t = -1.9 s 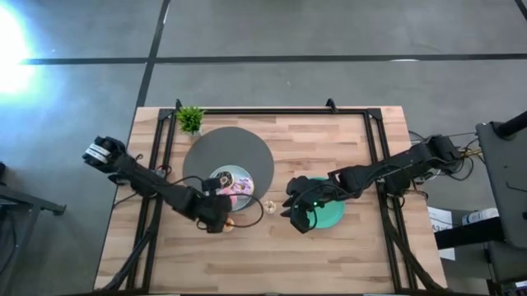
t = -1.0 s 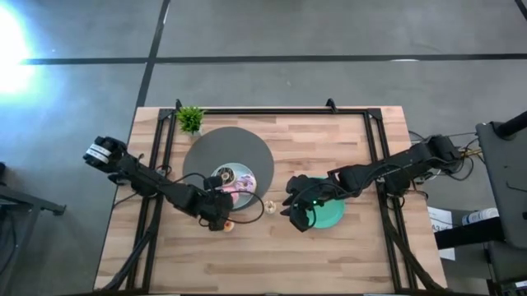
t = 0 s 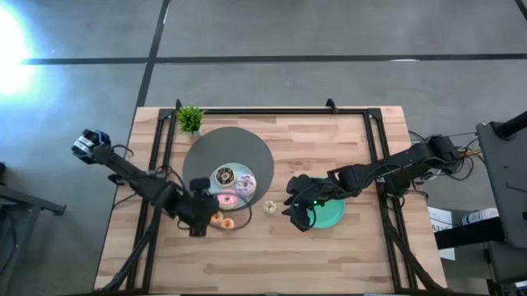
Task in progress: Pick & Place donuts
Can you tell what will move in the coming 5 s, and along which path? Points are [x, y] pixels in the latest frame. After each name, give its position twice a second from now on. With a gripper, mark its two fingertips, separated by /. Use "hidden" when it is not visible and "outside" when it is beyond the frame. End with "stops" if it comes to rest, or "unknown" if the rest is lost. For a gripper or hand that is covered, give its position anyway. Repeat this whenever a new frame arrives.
small pink donut: [227, 224] [227, 224] [228, 224] [232, 223] [250, 203] [256, 194] [258, 195] [261, 196] [270, 197] [303, 202] [313, 214]
robot's left gripper: [214, 205]/[214, 213] [226, 230]/[224, 238] [227, 230]/[226, 233] [232, 230]/[232, 230] [251, 203]/[251, 203] [256, 198]/[256, 198] [257, 195]/[257, 195] [260, 198]/[260, 198] [261, 190]/[262, 191] [260, 183]/[261, 190] [255, 191]/[257, 198]
robot's right gripper: [283, 213]/[284, 205] [283, 207]/[285, 199] [283, 206]/[285, 198] [276, 208]/[274, 198] [268, 203]/[264, 192] [265, 199]/[262, 188] [263, 201]/[260, 190] [264, 200]/[261, 192] [269, 198]/[269, 198] [312, 205]/[312, 205] [315, 217]/[315, 217]

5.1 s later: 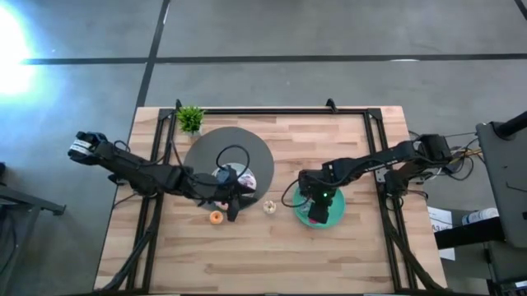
robot's left gripper: [254, 191]/[257, 198] [254, 190]/[257, 197] [254, 189]/[257, 196] [251, 196]/[253, 204] [237, 209]/[239, 217] [223, 207]/[225, 215] [221, 202]/[224, 210] [221, 199]/[224, 207] [220, 195]/[223, 203] stops
robot's right gripper: [314, 217]/[314, 217] [316, 211]/[318, 205] [315, 212]/[316, 202] [288, 222]/[283, 212] [271, 219]/[268, 210] [270, 215]/[269, 207] [271, 214]/[270, 210] [283, 201]/[283, 201] [316, 193]/[316, 193] [318, 190]/[318, 189] [320, 192]/[320, 190]

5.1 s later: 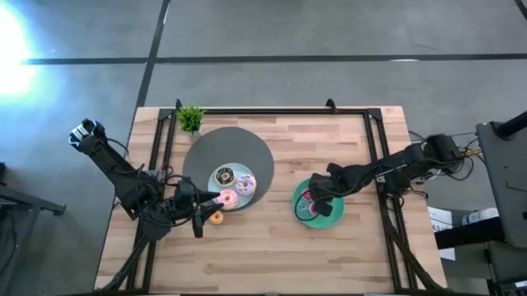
small orange donut: [216, 217] [216, 217] [216, 217] [217, 217] [219, 216] [221, 215] [248, 223] [265, 205] [271, 201] [276, 201] hidden
robot's left gripper: [220, 195]/[223, 203] [221, 208]/[223, 217] [220, 225]/[222, 233] [217, 219]/[219, 226] [217, 215]/[219, 220] [221, 220]/[221, 220] [250, 223]/[250, 223] [264, 208]/[264, 208] [270, 203]/[270, 203] [271, 201]/[271, 202] [267, 195]/[269, 201]
robot's right gripper: [319, 193]/[320, 189] [312, 196]/[313, 186] [307, 190]/[308, 180] [307, 190]/[309, 181] [307, 190]/[309, 181] [307, 190]/[308, 181] [288, 203]/[285, 192] [278, 208]/[275, 196] [276, 207]/[274, 197] [275, 204]/[275, 201] [308, 208]/[308, 208]

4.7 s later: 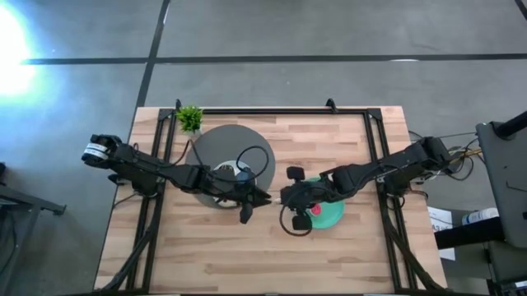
small pink donut: [315, 209] [315, 209] [317, 215] [318, 217] [318, 217] hidden hidden hidden hidden [332, 227] [332, 227]
small orange donut: [278, 201] hidden hidden hidden hidden [333, 221] [338, 224] [343, 227] stops
green plate: [319, 203] [319, 203] [324, 213] [325, 215] [325, 215] [325, 215] [329, 221] [334, 223] stops
small pink donut: hidden [308, 194] hidden hidden hidden hidden hidden hidden hidden [325, 210] [325, 210]
small blue donut: hidden [303, 206] [307, 208] [308, 209] [308, 209] hidden [312, 217] [317, 220] stops
robot's left gripper: [270, 197]/[271, 200] [265, 196]/[267, 203] [262, 200]/[264, 207] [262, 197]/[264, 204] [262, 197]/[264, 204] [262, 198]/[264, 205] [261, 199]/[263, 206] [260, 199]/[262, 206] [260, 199]/[262, 205] [254, 190]/[255, 197] [234, 178]/[235, 184]
robot's right gripper: [280, 202]/[280, 202] [327, 215]/[327, 214] [332, 225]/[332, 224] [335, 229]/[335, 228] [342, 221]/[344, 213] [317, 213]/[319, 205] [321, 225]/[321, 220] [327, 229]/[328, 224] [326, 224]/[327, 217] [319, 221]/[319, 212] [333, 189]/[335, 181]

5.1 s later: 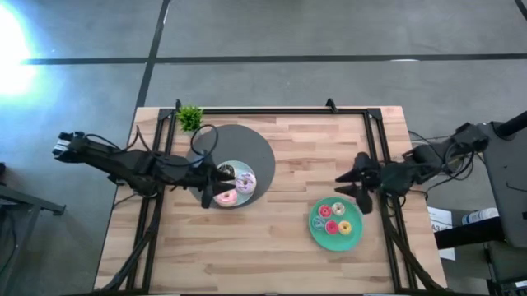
robot's left gripper: [234, 178]/[235, 184] [229, 185]/[226, 191] [212, 179]/[209, 185] [214, 177]/[213, 183] [207, 171]/[206, 176] [208, 170]/[208, 177] stops
robot's right gripper: [335, 190]/[336, 182] [344, 200]/[341, 194] [356, 177]/[353, 170] [353, 176]/[352, 170] [352, 177]/[351, 171] [352, 177]/[351, 171] [352, 177]/[351, 171] [352, 177]/[351, 171] [352, 176]/[351, 170] [347, 199]/[343, 192] [337, 191]/[335, 183]

